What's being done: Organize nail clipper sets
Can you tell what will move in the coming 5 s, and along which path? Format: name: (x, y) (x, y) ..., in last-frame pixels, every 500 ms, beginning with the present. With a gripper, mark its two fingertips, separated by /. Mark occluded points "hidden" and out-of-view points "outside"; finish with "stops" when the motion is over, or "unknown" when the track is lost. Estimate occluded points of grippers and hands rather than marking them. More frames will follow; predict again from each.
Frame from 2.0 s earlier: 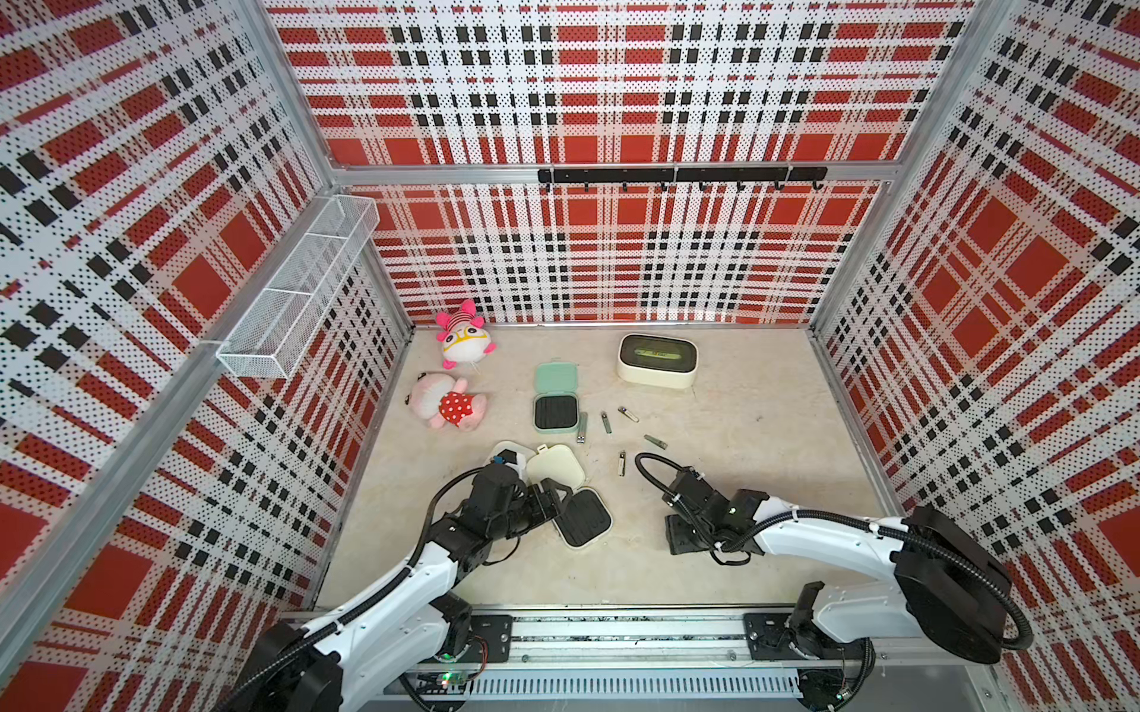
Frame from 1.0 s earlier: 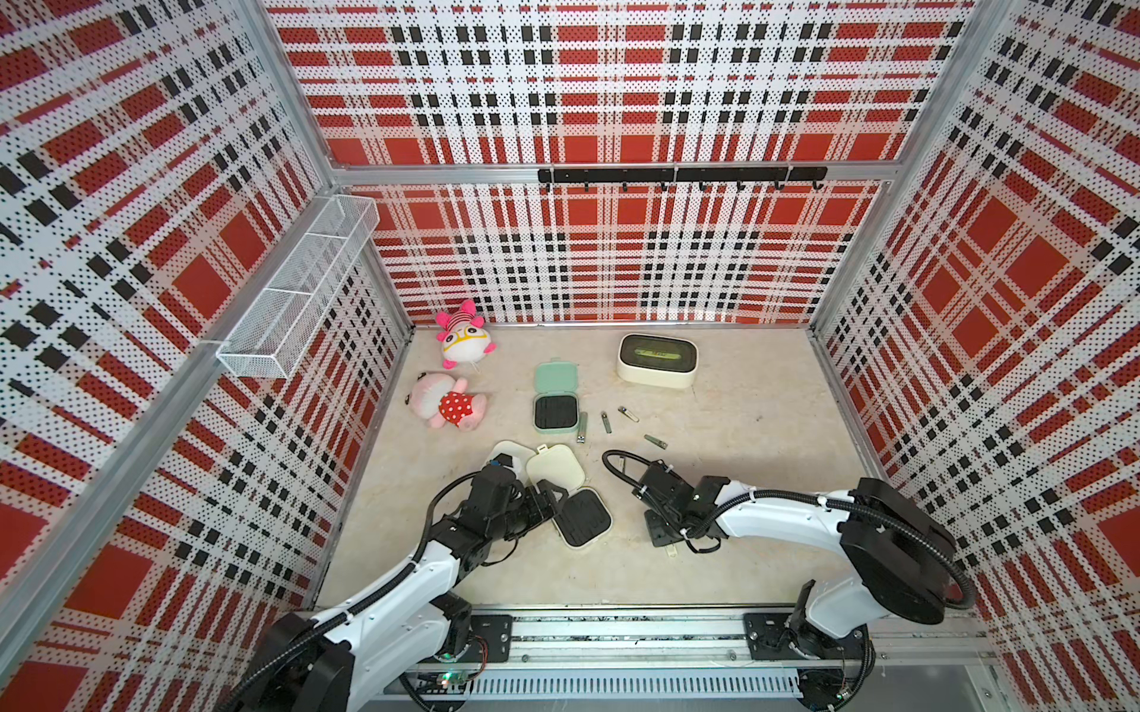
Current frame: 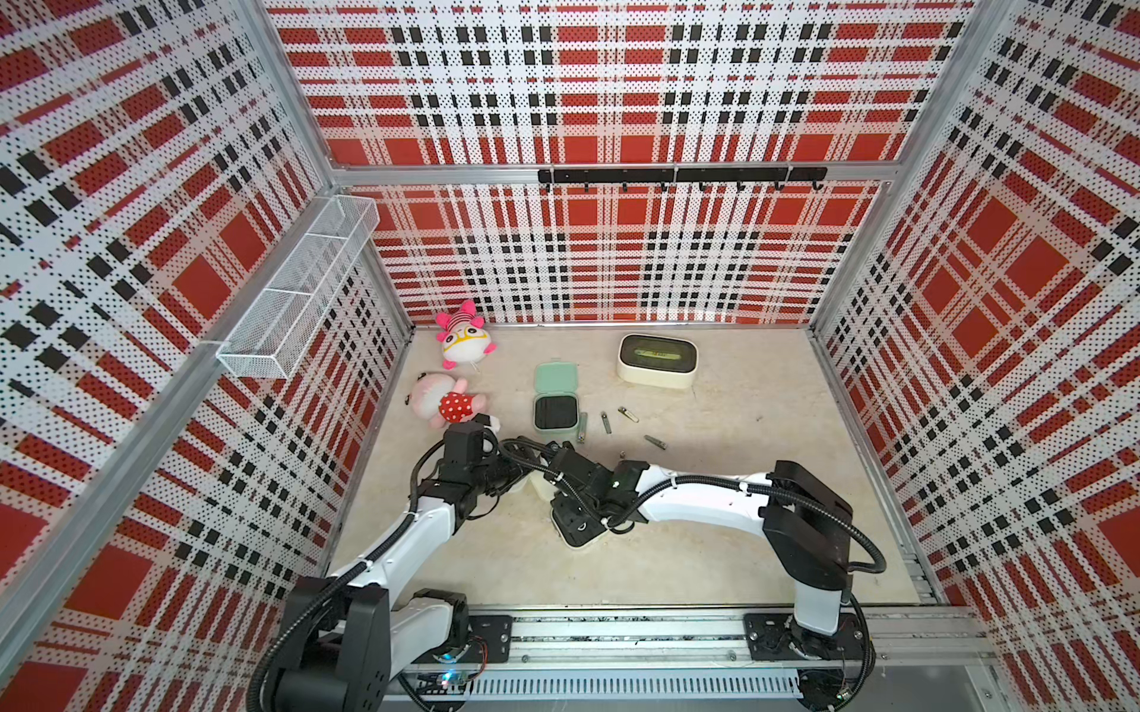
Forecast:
cream manicure case: (565, 495) (565, 495) (566, 498) (572, 503) (578, 508) (579, 509) stops
robot's left gripper: (524, 466)/(546, 448) (526, 463)/(547, 445) (540, 460)/(562, 444) (567, 455)/(589, 441) (567, 473)/(588, 459) stops
robot's right gripper: (560, 504)/(567, 499) (565, 511)/(572, 506) (569, 513)/(576, 509) (581, 520)/(588, 516) (586, 524)/(593, 520) (587, 526)/(594, 522) (590, 530)/(597, 526) (591, 532)/(598, 528) (589, 530)/(598, 525) (587, 531)/(603, 522) (595, 529)/(615, 518)

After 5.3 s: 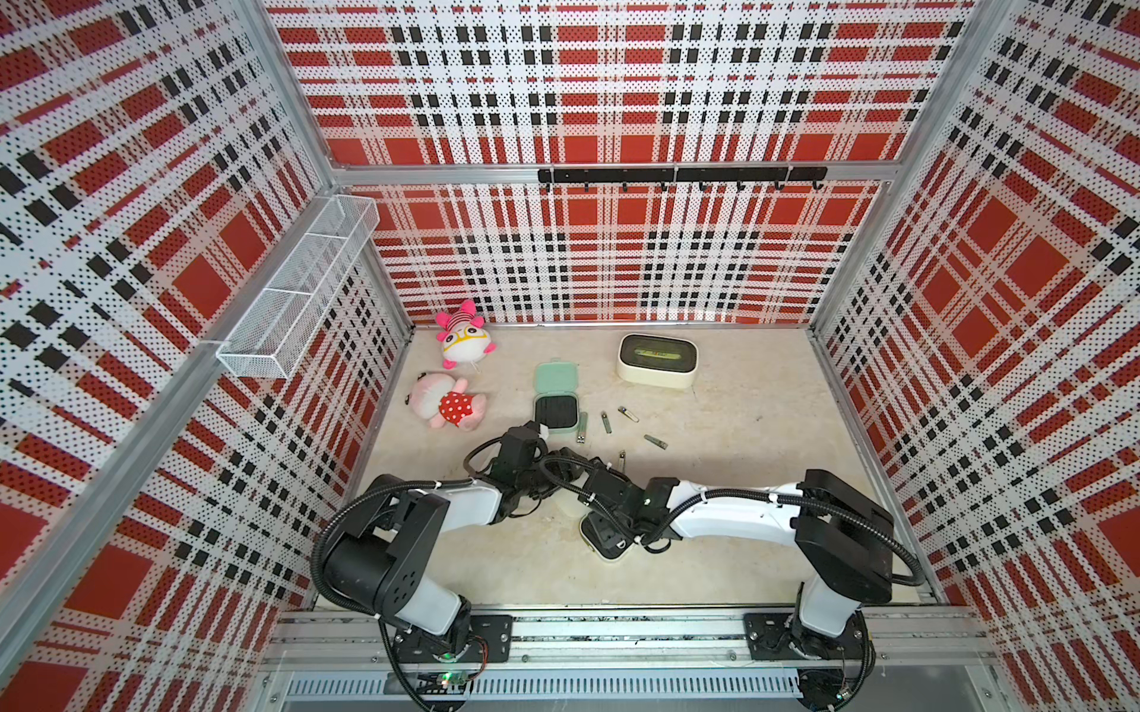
robot's left gripper: (565, 475)/(586, 462) (565, 475)/(586, 462) (565, 475)/(586, 462) (565, 475)/(586, 462) (565, 475)/(586, 462) (563, 476)/(584, 463) (559, 472)/(583, 458) (561, 454)/(586, 440) (560, 460)/(584, 446) (550, 458)/(574, 443) (538, 468)/(561, 453)
robot's right gripper: (597, 524)/(618, 513) (596, 509)/(605, 505) (594, 513)/(603, 509) (595, 518)/(603, 514) (595, 518)/(601, 515) (595, 517)/(603, 514) (588, 478)/(605, 474) (632, 497)/(645, 495) (619, 508)/(636, 504) (627, 437)/(653, 437) (614, 418)/(639, 417)

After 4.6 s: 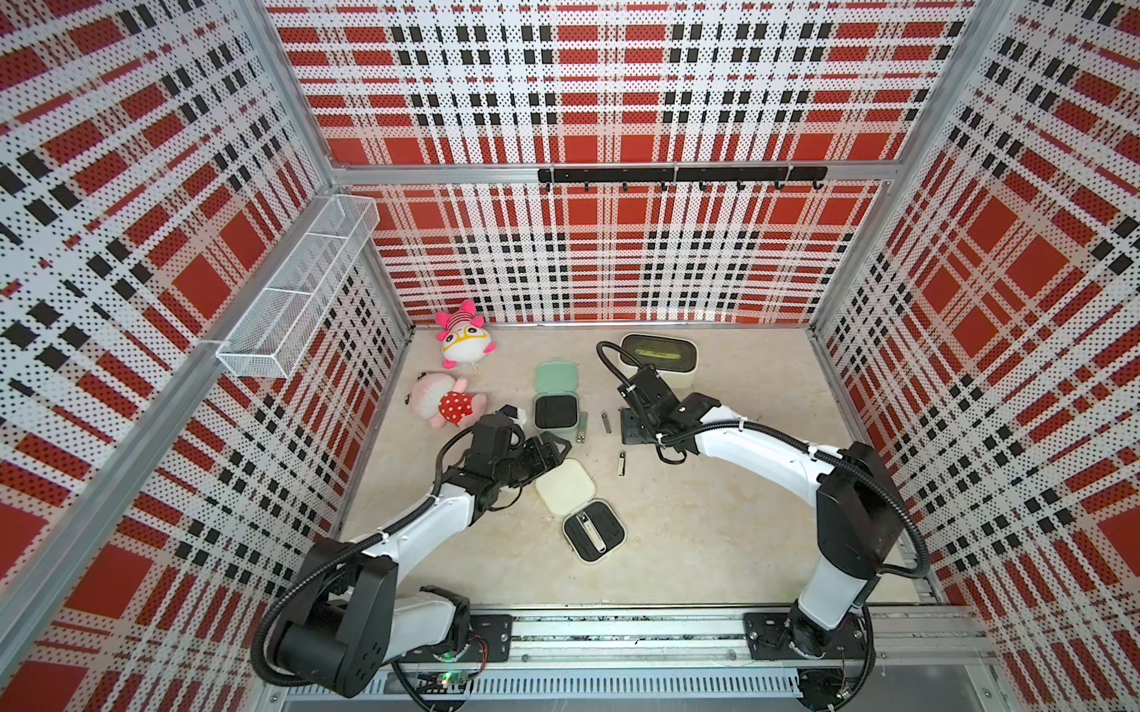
robot's right gripper: (625, 425)/(651, 425) (613, 418)/(636, 416) (617, 442)/(634, 440) (614, 455)/(628, 454) (617, 457)/(624, 457) (621, 458)/(625, 458) (605, 480)/(609, 478) (590, 507)/(594, 505) (592, 514)/(596, 512) stops

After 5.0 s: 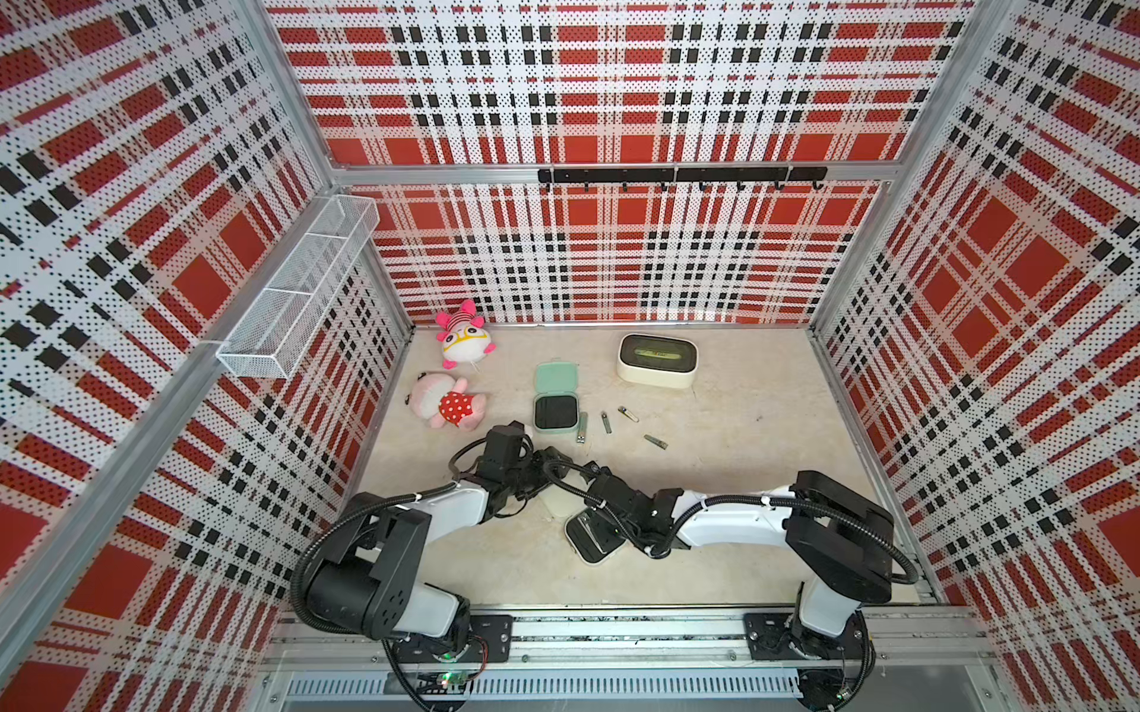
robot's right gripper: (595, 521)/(599, 519) (596, 524)/(600, 521) (596, 527)/(604, 522) (598, 523)/(610, 515) (596, 514)/(615, 504) (597, 515)/(617, 505) (599, 517)/(619, 507) (579, 510)/(604, 497) (584, 517)/(609, 504) stops

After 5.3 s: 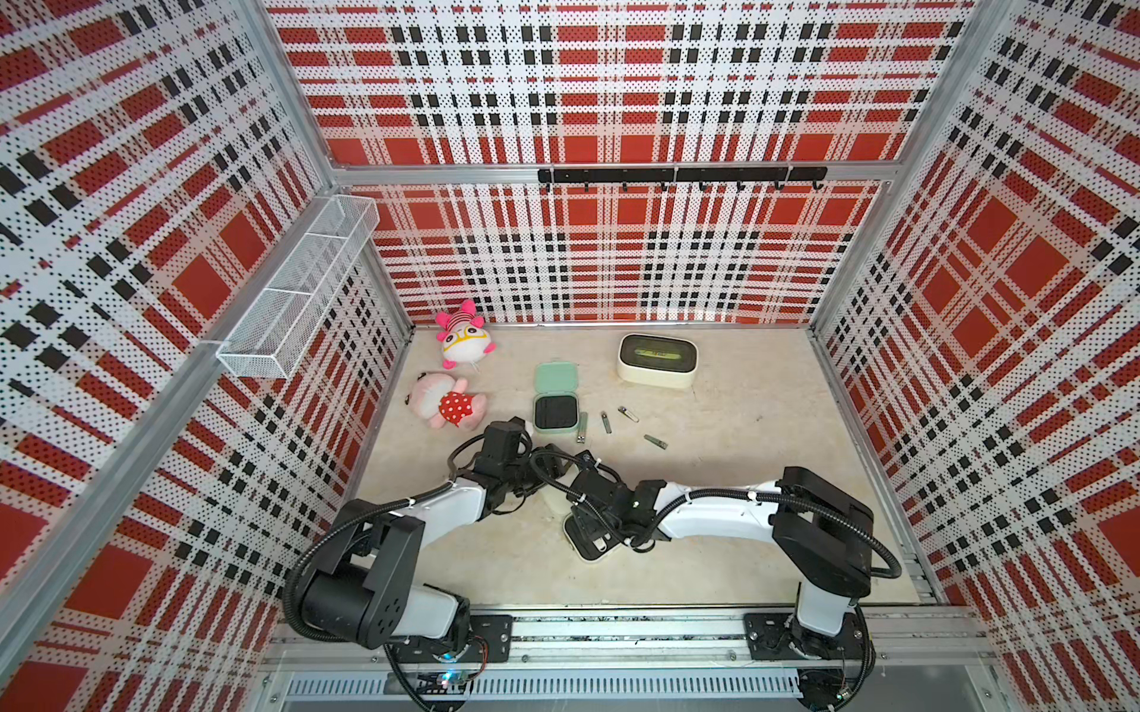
robot's left gripper: (550, 473)/(572, 459) (547, 422)/(572, 409) (537, 409)/(569, 397) (527, 410)/(561, 400) (533, 445)/(568, 438) (532, 451)/(566, 442) stops
robot's right gripper: (579, 514)/(607, 500) (587, 467)/(619, 458) (631, 422)/(670, 422) (646, 389)/(686, 397) (623, 392)/(647, 395) (618, 404)/(640, 403) (619, 408)/(639, 405) (618, 407)/(633, 404) (619, 407)/(628, 406) stops

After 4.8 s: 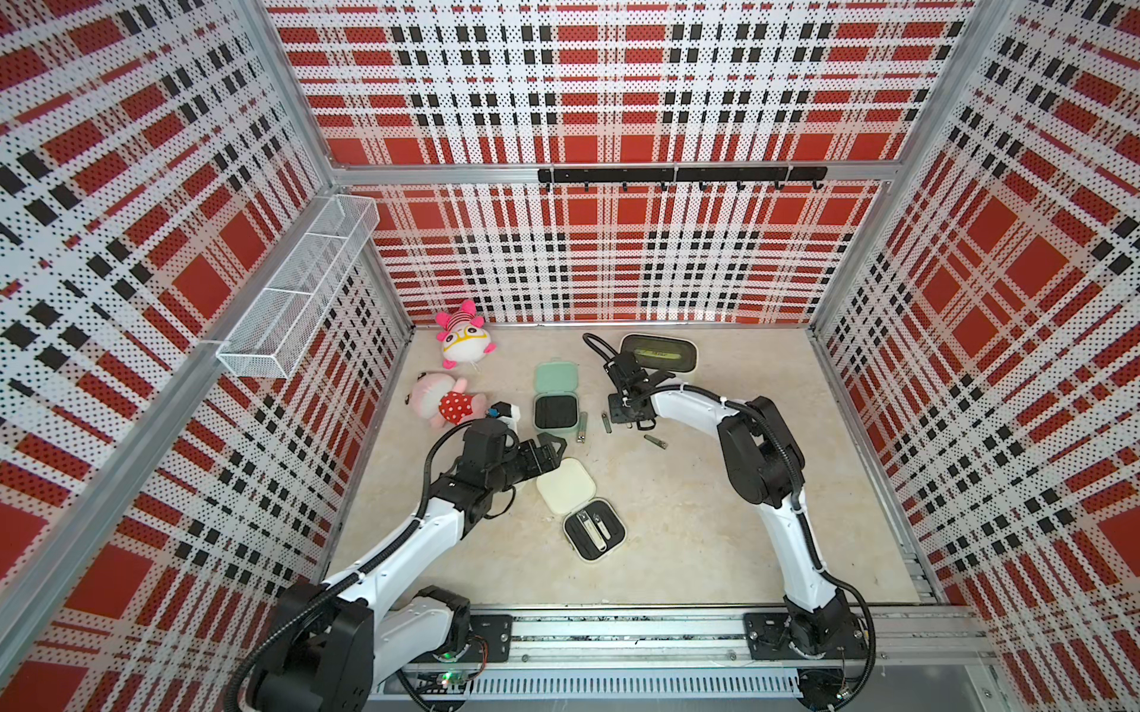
robot's left gripper: (534, 455)/(565, 443) (543, 461)/(573, 449) (550, 460)/(577, 449) (548, 466)/(574, 454) stops
robot's right gripper: (621, 412)/(629, 411) (628, 423)/(632, 423) (609, 466)/(613, 464) (595, 507)/(599, 505) (601, 511)/(605, 509) stops

